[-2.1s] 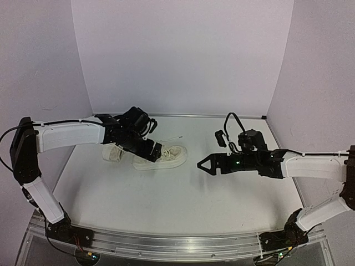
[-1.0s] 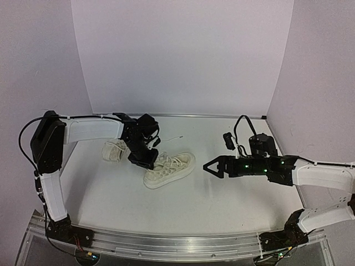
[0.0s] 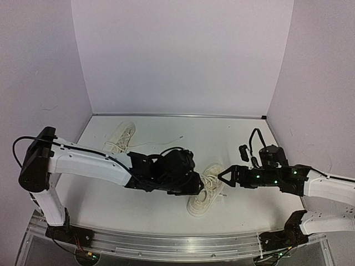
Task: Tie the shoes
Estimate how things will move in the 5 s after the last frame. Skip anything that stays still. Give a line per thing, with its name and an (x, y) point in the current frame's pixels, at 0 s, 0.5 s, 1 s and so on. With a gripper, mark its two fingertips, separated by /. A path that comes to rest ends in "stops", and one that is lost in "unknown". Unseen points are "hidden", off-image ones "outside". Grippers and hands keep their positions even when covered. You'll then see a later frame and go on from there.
white lace-up sneaker: (206, 189) (206, 189) (206, 189) (207, 186) (209, 182) (182, 169) (165, 167) (187, 188) (190, 192) stops
left gripper: (202, 191)/(203, 185) (180, 158)/(181, 155) (177, 163)/(177, 160) (170, 164)/(171, 160) (159, 155)/(160, 151) (144, 145)/(145, 142) (136, 144)/(137, 140) (145, 156)/(147, 152) (151, 177)/(154, 171) (142, 193)/(148, 185) (140, 196)/(145, 187)
right gripper: (218, 178)/(218, 175) (212, 189)/(212, 185) (199, 198)/(198, 194) (207, 189)/(207, 186) (208, 182)/(208, 179) (184, 161)/(184, 158) (170, 158)/(170, 155) (192, 190)/(192, 187) (198, 193)/(197, 189) (199, 185)/(199, 182) (199, 186)/(199, 182)

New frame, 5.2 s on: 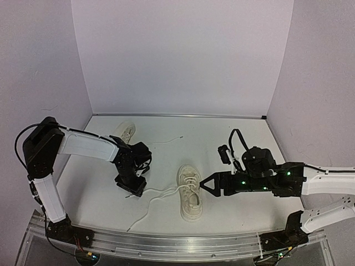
left gripper: (139, 197)/(144, 188) (141, 184)/(143, 182) (165, 157)/(166, 155) (177, 169)/(178, 167) (178, 170)/(178, 168) (178, 170)/(178, 168) (176, 167)/(177, 165) (175, 165)/(176, 163) (174, 166)/(175, 163) (163, 179)/(165, 175) (141, 205)/(145, 200)
right gripper: (199, 186)/(200, 182) (198, 182)/(198, 178) (192, 173)/(194, 167) (180, 167)/(186, 156) (180, 169)/(183, 159) (180, 168)/(181, 163) (180, 166)/(181, 163) (179, 167)/(182, 161) (179, 165)/(182, 158) (196, 154)/(196, 152) (226, 146)/(226, 144)

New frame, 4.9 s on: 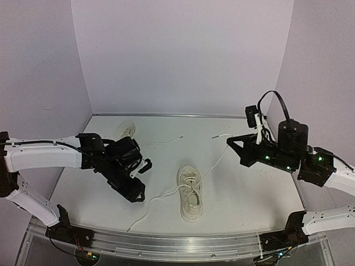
left gripper: (141, 202)/(145, 197) (140, 220)/(146, 214) (139, 225)/(144, 222) (145, 220)/(147, 218) (153, 213)/(154, 210) (150, 210)/(151, 207) (159, 194)/(160, 191) (177, 168)/(178, 166) (184, 178)/(185, 176) (183, 185)/(184, 184) (181, 188)/(183, 186)
right gripper: (226, 141)/(227, 139) (229, 154)/(230, 151) (230, 158)/(230, 155) (207, 159)/(207, 157) (172, 158)/(172, 156) (148, 170)/(149, 168) (176, 156)/(176, 153) (205, 173)/(205, 170) (208, 180)/(208, 176) stops

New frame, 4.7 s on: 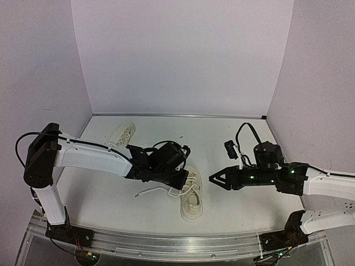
left gripper: (183, 186)/(184, 185) (180, 189)/(182, 186) (181, 190)/(184, 187) (180, 195)/(184, 191) (177, 199)/(179, 196) (177, 206)/(179, 203) (182, 213)/(184, 210) (182, 211)/(184, 208) (181, 208)/(182, 205) (181, 206)/(182, 203) (180, 205)/(182, 202)
right gripper: (209, 180)/(209, 177) (209, 180)/(209, 177) (209, 181)/(209, 178) (208, 184)/(208, 180) (207, 186)/(207, 182) stops

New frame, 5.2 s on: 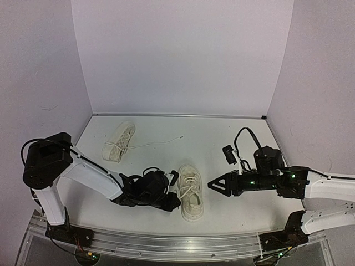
left gripper: (180, 205)/(181, 203) (184, 208)/(185, 206) (198, 195)/(199, 193) (201, 189)/(202, 187) (201, 188)/(202, 186) (194, 188)/(195, 186) (180, 189)/(181, 186) (165, 203)/(169, 198) (153, 229)/(163, 220) (159, 229)/(162, 227) (143, 180)/(144, 178)
right gripper: (208, 187)/(208, 182) (207, 188)/(207, 184) (206, 194)/(205, 190) (204, 196)/(204, 192) (199, 197)/(199, 193) (197, 195)/(198, 191) (201, 191)/(201, 188) (205, 188)/(205, 186) (207, 186)/(207, 184) (210, 183)/(211, 181) (240, 169)/(240, 167)

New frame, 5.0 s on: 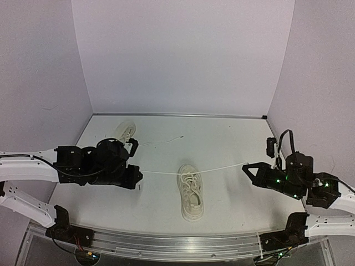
white lace-up sneaker: (191, 192) (191, 192) (191, 192) (191, 192) (191, 192) (188, 192) (177, 191) stops
left gripper: (141, 177)/(143, 175) (133, 189)/(134, 187) (129, 192)/(130, 190) (128, 190)/(129, 188) (136, 186)/(137, 184) (143, 183)/(145, 181) (135, 181)/(137, 179) (123, 177)/(124, 175) (103, 172)/(104, 170) (109, 175)/(111, 172) (116, 174)/(120, 170)
right gripper: (242, 168)/(242, 166) (263, 187)/(264, 185) (268, 187)/(268, 184) (264, 186)/(265, 183) (245, 188)/(245, 186) (207, 201)/(207, 199) (190, 197)/(190, 195) (211, 189)/(211, 187) (254, 177)/(255, 175) (249, 183)/(248, 178) (238, 185)/(233, 176)

